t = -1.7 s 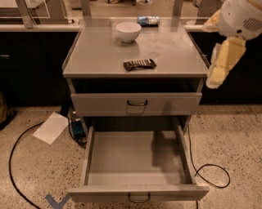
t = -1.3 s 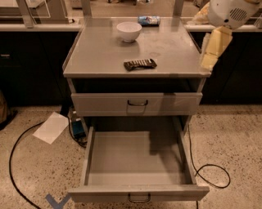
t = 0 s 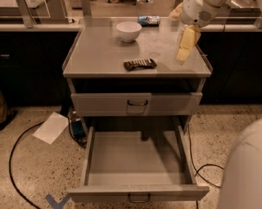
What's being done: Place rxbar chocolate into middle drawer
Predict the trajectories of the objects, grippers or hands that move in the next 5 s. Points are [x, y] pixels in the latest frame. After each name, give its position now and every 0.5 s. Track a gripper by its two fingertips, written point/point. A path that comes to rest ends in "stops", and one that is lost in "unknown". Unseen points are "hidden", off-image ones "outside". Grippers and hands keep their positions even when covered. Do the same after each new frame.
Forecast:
robot gripper with yellow fingers: [179, 63]/[178, 49] [168, 64]/[167, 50] [157, 65]/[155, 51] [149, 66]/[147, 52] [146, 67]/[144, 52] [143, 69]/[142, 54] [142, 72]/[141, 57] [144, 77]/[142, 60] [142, 77]/[141, 60] [141, 76]/[139, 61] [140, 76]/[138, 62]

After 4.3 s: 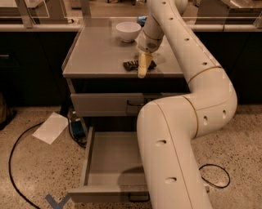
dark chocolate rxbar: [140, 64] [140, 64] [139, 67] [139, 69] [140, 68] [141, 70] [139, 78] [137, 80] [136, 88] [136, 103] [136, 116]
robot gripper with yellow fingers: [141, 76]/[140, 60] [140, 76]/[138, 62] [140, 75]/[138, 63] [140, 75]/[138, 64] [141, 74]/[139, 64] [142, 77]/[139, 66] [141, 84]/[137, 72] [139, 87]/[135, 74] [138, 96]/[134, 82] [138, 111]/[133, 97] [140, 123]/[135, 110]

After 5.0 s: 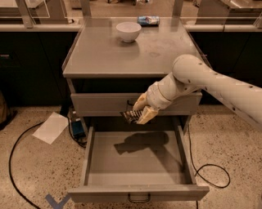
dark chocolate rxbar: [136, 116] [135, 115] [131, 119] [128, 133] [126, 142] [126, 147] [127, 154] [131, 160] [131, 162] [133, 166] [133, 166]
robot gripper with yellow fingers: [140, 123]/[135, 110] [138, 122]/[133, 109] [134, 127]/[129, 113] [129, 140]/[125, 126] [126, 151]/[124, 137] [127, 154]/[124, 141] [128, 161]/[126, 148] [131, 167]/[130, 155] [131, 169]/[130, 158] [133, 172]/[132, 160] [133, 172]/[132, 160]

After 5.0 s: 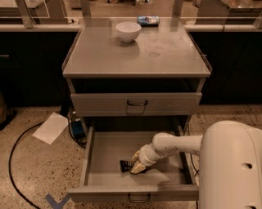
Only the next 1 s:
robot gripper with yellow fingers: [133, 172]/[132, 160] [133, 172]/[134, 154] [135, 182]/[136, 145]

